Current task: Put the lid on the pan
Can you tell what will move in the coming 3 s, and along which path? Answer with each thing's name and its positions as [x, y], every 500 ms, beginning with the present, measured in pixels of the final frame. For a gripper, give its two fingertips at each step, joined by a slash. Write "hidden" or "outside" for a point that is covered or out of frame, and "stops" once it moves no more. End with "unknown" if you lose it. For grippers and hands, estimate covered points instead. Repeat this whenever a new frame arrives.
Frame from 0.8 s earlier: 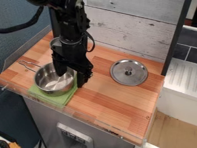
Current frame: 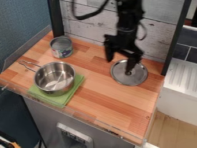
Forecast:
round metal lid: [129, 72] [129, 72] [129, 72] [128, 69] [112, 62] [75, 71] [60, 77]
black robot gripper: [109, 62]/[127, 72] [120, 66]/[138, 77] [123, 70]/[135, 76] [123, 70]/[129, 72] [106, 63]/[112, 65] [69, 70]/[75, 73] [54, 78]/[61, 80]

